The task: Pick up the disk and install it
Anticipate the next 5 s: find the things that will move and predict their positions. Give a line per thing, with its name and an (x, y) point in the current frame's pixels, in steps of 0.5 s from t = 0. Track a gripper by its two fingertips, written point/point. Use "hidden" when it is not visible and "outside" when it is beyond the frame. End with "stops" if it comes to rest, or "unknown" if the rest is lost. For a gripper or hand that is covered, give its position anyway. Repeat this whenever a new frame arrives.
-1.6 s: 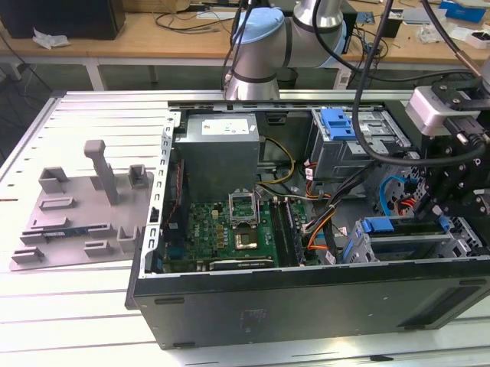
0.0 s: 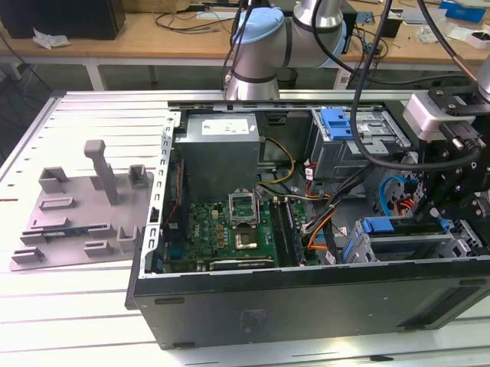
gripper: (419, 214)/(421, 218) (418, 215)/(421, 219) (418, 215)/(421, 219) (418, 215)/(421, 219) (416, 211)/(423, 223) (418, 205)/(427, 221) (426, 194)/(436, 211) (434, 183)/(445, 200) (440, 177)/(452, 193) stops

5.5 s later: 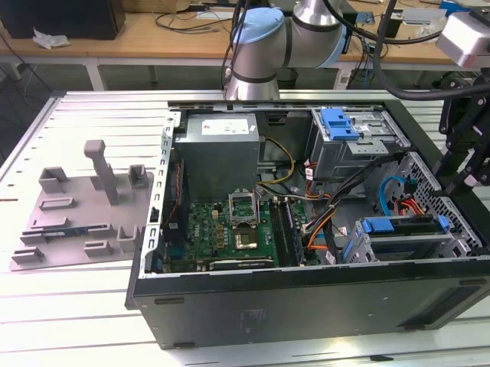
gripper: (440, 177)/(452, 193) (438, 174)/(449, 190) (430, 165)/(441, 179) (423, 164)/(434, 176) (420, 167)/(431, 180) (416, 173)/(425, 185) (414, 175)/(422, 188) (411, 177)/(419, 190) (409, 179)/(416, 191) (405, 174)/(412, 186) (407, 177)/(416, 188)

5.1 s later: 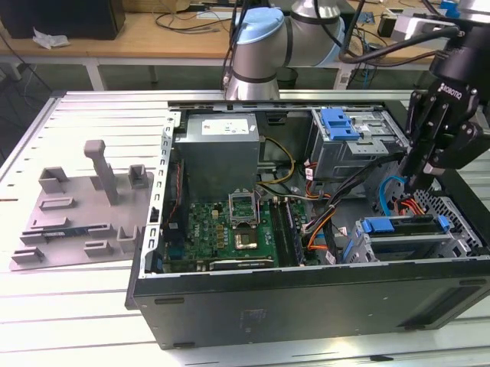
gripper: (407, 177)/(416, 188) (404, 179)/(414, 190) (404, 179)/(413, 191) (405, 182)/(412, 190) (407, 185)/(410, 188) (407, 186)/(409, 188) (408, 188)/(410, 190) (412, 192)/(414, 195) (416, 197)/(418, 200) (412, 200)/(414, 203) (415, 205)/(417, 208)

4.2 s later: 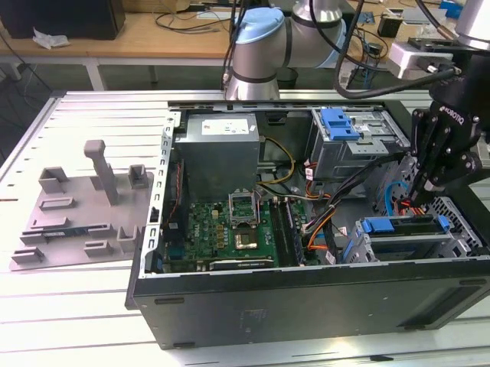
gripper: (415, 198)/(417, 201) (414, 202)/(416, 205) (415, 205)/(417, 208) stops

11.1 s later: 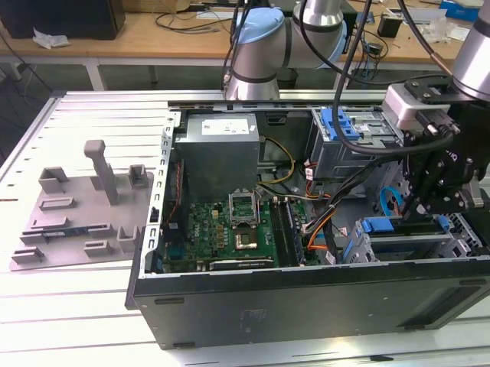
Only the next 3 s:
gripper: (407, 214)/(409, 217) (407, 214)/(409, 218) (405, 210)/(412, 222) (409, 204)/(416, 216) (417, 193)/(425, 205) (425, 186)/(433, 198) (429, 191)/(429, 192)

